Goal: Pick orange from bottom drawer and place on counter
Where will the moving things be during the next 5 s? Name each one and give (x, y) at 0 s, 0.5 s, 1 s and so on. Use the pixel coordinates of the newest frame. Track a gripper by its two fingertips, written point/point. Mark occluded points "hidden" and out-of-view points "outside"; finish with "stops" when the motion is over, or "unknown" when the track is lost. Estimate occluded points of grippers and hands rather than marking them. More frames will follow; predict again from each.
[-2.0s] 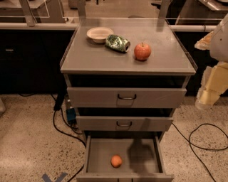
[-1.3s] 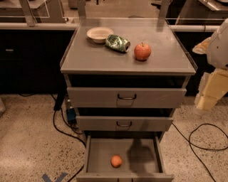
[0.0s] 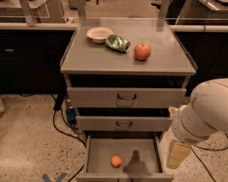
robot gripper with tan fingers: (169, 108)/(171, 167) (167, 114)/(169, 171) (162, 120)/(165, 173) (155, 127)/(160, 177) (149, 135)/(155, 181) (144, 138)/(151, 181) (140, 140)/(147, 181) (136, 142)/(144, 181) (135, 144)/(143, 181) (130, 144)/(139, 181) (124, 144)/(134, 178)

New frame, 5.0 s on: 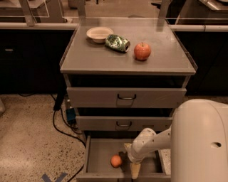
robot gripper with tan fingers: (124, 144)/(134, 178) (121, 145)/(132, 178) (119, 146)/(130, 178) (112, 144)/(125, 174) (107, 142)/(122, 169) (104, 144)/(120, 170) (104, 145)/(119, 171) (106, 147)/(122, 172) (108, 148)/(125, 173) (107, 151)/(122, 171) (107, 154)/(120, 169)

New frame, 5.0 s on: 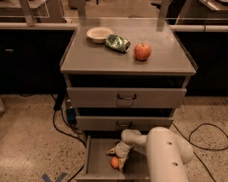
orange: (116, 162) (114, 160) (114, 160) (114, 160) (114, 159) (114, 157) (115, 156) (116, 154) (118, 151) (120, 146) (122, 140)
robot gripper with tan fingers: (107, 154)/(120, 169) (108, 156)/(117, 167) (108, 156)/(117, 167) (108, 155)/(117, 166) (108, 154)/(118, 165) (108, 153)/(118, 165) (109, 151)/(120, 164) (110, 147)/(121, 161) (111, 144)/(123, 159) (113, 139)/(126, 154) (115, 133)/(128, 149)

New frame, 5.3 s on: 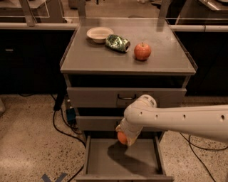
orange: (124, 137) (126, 128) (127, 114) (130, 106) (131, 93) (131, 79) (131, 69) (133, 68) (141, 63) (149, 57) (154, 55)
robot gripper with tan fingers: (116, 130)/(129, 145) (117, 120)/(133, 137) (117, 106)/(135, 124) (119, 97)/(138, 116) (119, 85)/(139, 104) (119, 70)/(140, 90) (118, 59)/(140, 80) (121, 58)/(142, 79) (130, 53)/(150, 73) (138, 49)/(157, 67) (144, 47)/(161, 66)

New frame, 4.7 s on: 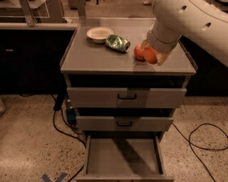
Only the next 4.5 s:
orange: (151, 55) (155, 55) (162, 55) (169, 56) (171, 59) (170, 59) (166, 57) (166, 57) (169, 57) (172, 58)
robot gripper with tan fingers: (141, 47)/(160, 65) (146, 47)/(161, 66) (153, 47)/(167, 65) (160, 48)/(174, 66) (163, 51)/(175, 69) (162, 51)/(173, 69) (159, 49)/(170, 66) (159, 49)/(170, 66) (158, 45)/(176, 71) (157, 41)/(182, 76)

